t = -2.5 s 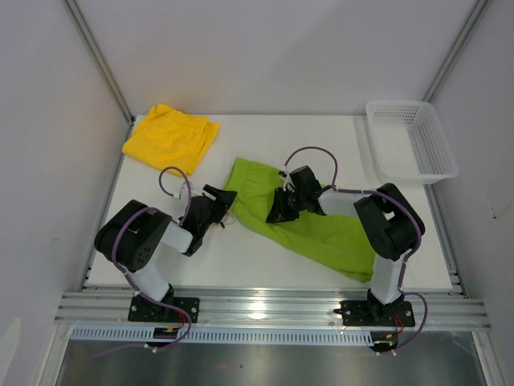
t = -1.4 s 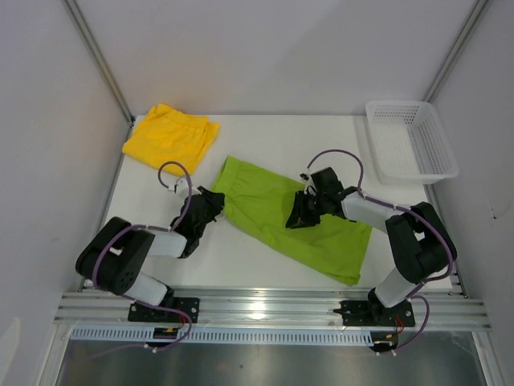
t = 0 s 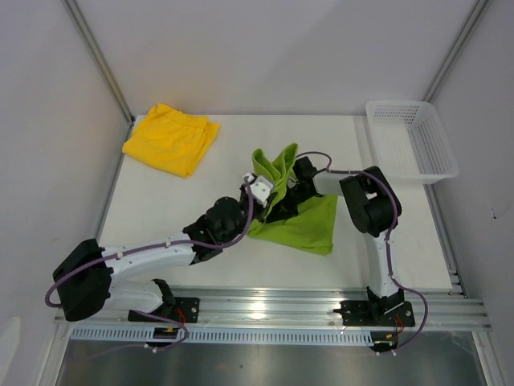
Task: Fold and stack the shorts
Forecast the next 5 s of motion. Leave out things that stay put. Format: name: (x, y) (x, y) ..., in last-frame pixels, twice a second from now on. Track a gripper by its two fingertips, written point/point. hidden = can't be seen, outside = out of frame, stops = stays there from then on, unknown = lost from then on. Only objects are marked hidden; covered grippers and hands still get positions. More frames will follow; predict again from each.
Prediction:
green shorts: (294, 205) (294, 204) (294, 204) (293, 205) (293, 205) (293, 205) (293, 204) (295, 204) (299, 202) (301, 199) (306, 194)
robot's left gripper: (272, 188)/(276, 191) (283, 197)/(287, 200) (281, 197)/(284, 200) (286, 193)/(290, 196) (287, 192)/(290, 196) (286, 192)/(290, 195) (288, 193)/(291, 197) (302, 198)/(305, 202) (316, 203)/(318, 207) (325, 211)/(327, 218) (323, 205)/(336, 230)
robot's right gripper: (267, 222)/(267, 222) (270, 213)/(272, 214) (287, 186)/(290, 188) (319, 193)/(322, 196) (329, 186)/(343, 203) (305, 183)/(317, 203) (299, 160)/(311, 179) (300, 166)/(302, 170) (311, 174)/(311, 174) (314, 179)/(315, 180) (318, 158)/(327, 171)

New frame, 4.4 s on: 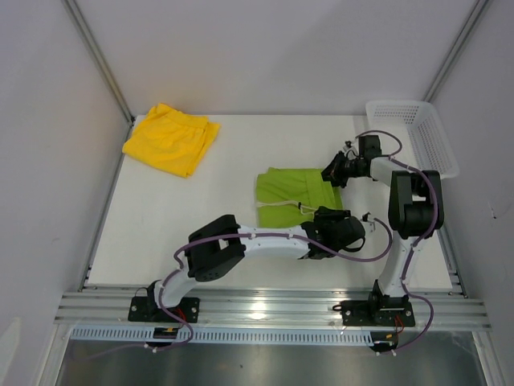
green shorts: (300, 201) (306, 194) (307, 194) (307, 194) (307, 194) (307, 194) (304, 193) (293, 193) (278, 193) stops
robot's left gripper: (324, 210)/(324, 214) (330, 211)/(340, 237) (291, 172)/(314, 191) (263, 177)/(286, 187) (263, 164)/(284, 171) (268, 166)/(287, 173) (270, 173)/(283, 176) (260, 191)/(261, 191) (236, 204)/(254, 198) (225, 200)/(246, 193) (230, 192)/(250, 186)
robot's right gripper: (314, 180)/(315, 181) (318, 158)/(326, 170) (319, 148)/(330, 160) (322, 137)/(340, 151) (318, 201)/(338, 221) (309, 214)/(325, 235) (315, 213)/(323, 224) (316, 201)/(318, 203) (295, 182)/(312, 189) (301, 186)/(318, 194) (302, 187)/(317, 196)

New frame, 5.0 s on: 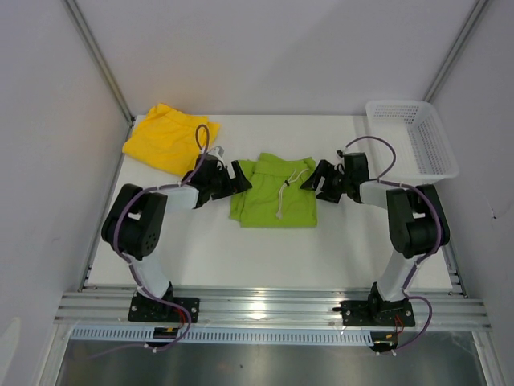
green shorts: (275, 192) (273, 193) (267, 190) (252, 176) (221, 150) (196, 131) (186, 131) (181, 122) (181, 126) (190, 135) (200, 144)
yellow shorts: (171, 140) (171, 140) (171, 140) (171, 140) (171, 140) (171, 140) (171, 140) (169, 141) (171, 143) (180, 146) (189, 149)
robot's left gripper: (231, 192)/(251, 186) (240, 188)/(255, 183) (247, 191)/(249, 190) (241, 178)/(241, 178) (205, 133)/(205, 133) (177, 117)/(177, 117) (169, 112)/(169, 112) (163, 104)/(163, 104) (155, 109)/(155, 109) (155, 120)/(155, 120) (166, 137)/(166, 137)
robot's right gripper: (302, 187)/(316, 196) (299, 190)/(307, 195) (297, 195)/(299, 197) (281, 181)/(281, 181) (245, 152)/(245, 152) (217, 137)/(217, 137) (206, 136)/(206, 136) (204, 128)/(204, 128) (196, 135)/(196, 135) (196, 149)/(196, 149) (206, 156)/(206, 156)

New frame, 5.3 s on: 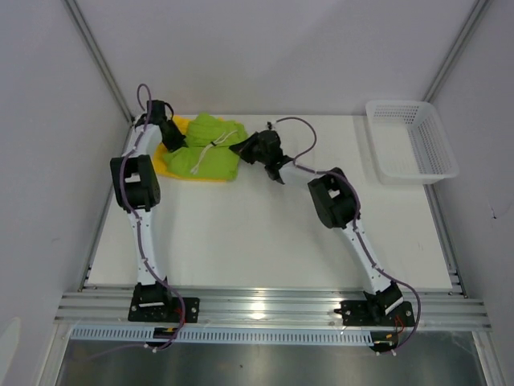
green shorts: (206, 150) (237, 160) (242, 166) (246, 170) (244, 169) (240, 160) (233, 156) (233, 166) stops
yellow shorts: (195, 150) (226, 162) (231, 165) stops
robot's left gripper: (186, 148)/(186, 148) (223, 168)/(223, 168) (212, 171)/(219, 166) (209, 169)/(224, 158) (219, 166)/(227, 160) (226, 151)/(226, 151) (214, 144)/(214, 144) (207, 166)/(211, 164) (201, 169)/(217, 159) (197, 154)/(219, 146) (243, 171)/(261, 170)
robot's right gripper: (233, 148)/(233, 148) (277, 154)/(277, 154) (279, 151)/(285, 157) (275, 157)/(283, 165) (269, 158)/(270, 159) (268, 154)/(268, 154) (254, 144)/(254, 144) (255, 154)/(258, 157) (250, 149)/(261, 157) stops

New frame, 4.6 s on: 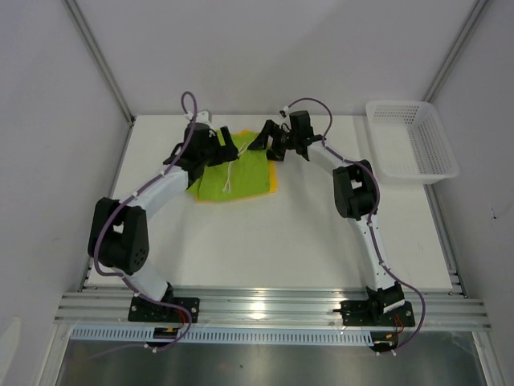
green shorts: (233, 166) (233, 166) (234, 166) (234, 166) (235, 166) (235, 166) (235, 166) (234, 164) (226, 157) (211, 146) (202, 140)
yellow shorts: (233, 166) (232, 166) (232, 164) (231, 164) (231, 164) (231, 164) (231, 164) (231, 162) (224, 156) (209, 145) (201, 138)
robot's left gripper: (214, 155)/(236, 150) (243, 176)/(260, 175) (246, 178)/(261, 177) (246, 178)/(261, 177) (247, 178)/(262, 177) (247, 178)/(264, 177) (228, 168)/(246, 163) (222, 192)/(239, 183) (208, 180)/(222, 168) (192, 170)/(203, 154) (181, 159)/(192, 143)
robot's right gripper: (249, 149)/(261, 157) (247, 147)/(258, 154) (243, 140)/(251, 146) (243, 140)/(250, 145) (248, 135)/(259, 140) (262, 116)/(277, 121) (267, 136)/(282, 139) (257, 166)/(263, 166) (252, 168)/(253, 168) (234, 155)/(235, 156) (223, 150)/(225, 152)

